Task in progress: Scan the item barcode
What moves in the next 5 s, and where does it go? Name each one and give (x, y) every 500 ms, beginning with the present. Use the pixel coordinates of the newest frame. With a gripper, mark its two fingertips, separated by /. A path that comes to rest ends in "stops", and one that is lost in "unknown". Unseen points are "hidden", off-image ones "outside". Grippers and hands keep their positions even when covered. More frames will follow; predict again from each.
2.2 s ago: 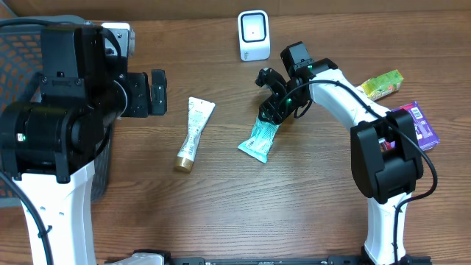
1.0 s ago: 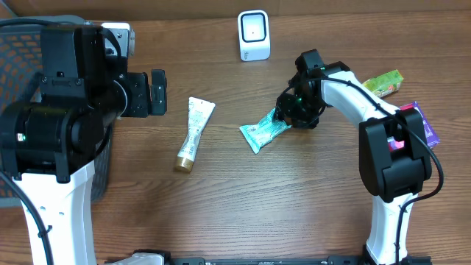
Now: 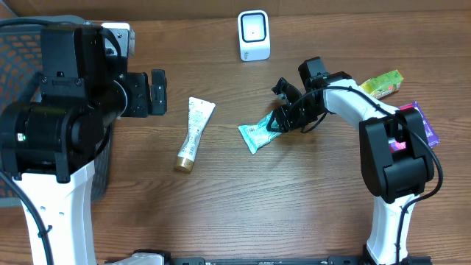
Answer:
teal wipes packet: (263, 131) (255, 135) (274, 95) (288, 67) (294, 57) (294, 46) (280, 36) (265, 25) (256, 19) (264, 25) (312, 50)
right gripper: (270, 130)/(269, 126) (266, 130)/(266, 126) (290, 91)/(290, 87) (303, 67)/(303, 63) (310, 57)/(310, 53) (307, 49)/(308, 44) (287, 36)/(289, 32) (268, 23)/(271, 20) (256, 16)/(260, 14) (269, 25)/(272, 23) (325, 52)/(324, 47)

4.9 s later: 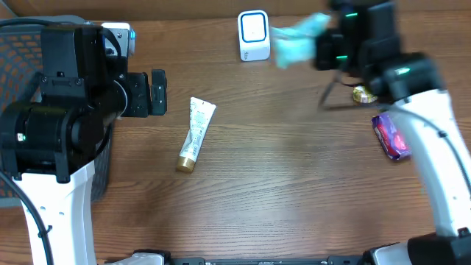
teal wipes packet: (300, 40) (361, 87) (385, 106) stops
white tube with gold cap: (195, 133) (195, 133) (195, 133) (195, 133) (195, 133) (207, 130) (234, 134) (234, 134) (234, 134) (232, 137) (229, 140)
right gripper: (313, 44)/(313, 40) (373, 83)/(371, 74) (329, 81)/(328, 71) (227, 104)/(227, 91) (188, 133)/(191, 118) (202, 136)/(212, 130) (227, 138)/(242, 137) (226, 130)/(243, 129) (225, 129)/(243, 129) (223, 132)/(242, 132) (220, 135)/(240, 135)

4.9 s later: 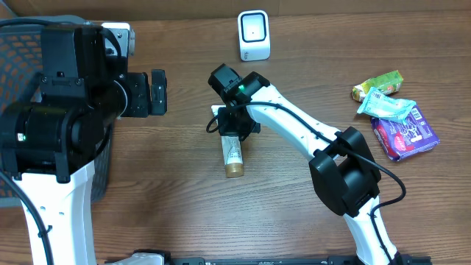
white tube with gold cap: (230, 140) (228, 142) (226, 144) (228, 143) (237, 132) (245, 121) (250, 114) (249, 113) (256, 132) (263, 114) (271, 86)
right gripper: (220, 134)/(240, 134) (218, 137)/(238, 138) (216, 141)/(236, 142) (220, 143)/(239, 143) (239, 126)/(250, 122) (259, 109)/(261, 100) (260, 109)/(260, 96) (252, 112)/(258, 101) (256, 132)/(264, 118) (263, 117)/(269, 102) (270, 91)/(273, 78)

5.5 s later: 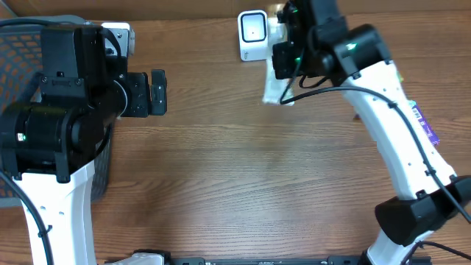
white tube with gold cap: (278, 57) (286, 21) (275, 6) (273, 13) (266, 17) (349, 64) (408, 125) (414, 162) (420, 184) stops
right gripper: (277, 66)/(278, 53) (278, 23)/(283, 17) (269, 7)/(277, 3) (269, 13)/(276, 10) (259, 17)/(266, 12) (346, 61)/(347, 50) (411, 119)/(405, 106) (414, 135)/(407, 117) (410, 154)/(407, 122) (405, 193)/(405, 155) (380, 155)/(436, 147)

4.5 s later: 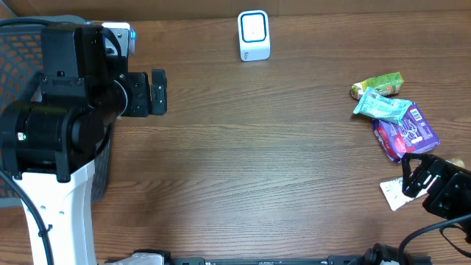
left gripper: (77, 69)/(158, 72) (77, 69)/(158, 72) (77, 69)/(158, 72) (77, 69)/(158, 72) (77, 69)/(158, 72) (77, 69)/(158, 72) (76, 70)/(157, 73) (85, 93)/(160, 100) (121, 132)/(178, 142) (135, 145)/(184, 153) (140, 149)/(187, 158)
right gripper: (405, 193)/(405, 155) (380, 155)/(436, 147) (358, 141)/(406, 136) (351, 146)/(397, 143) stops

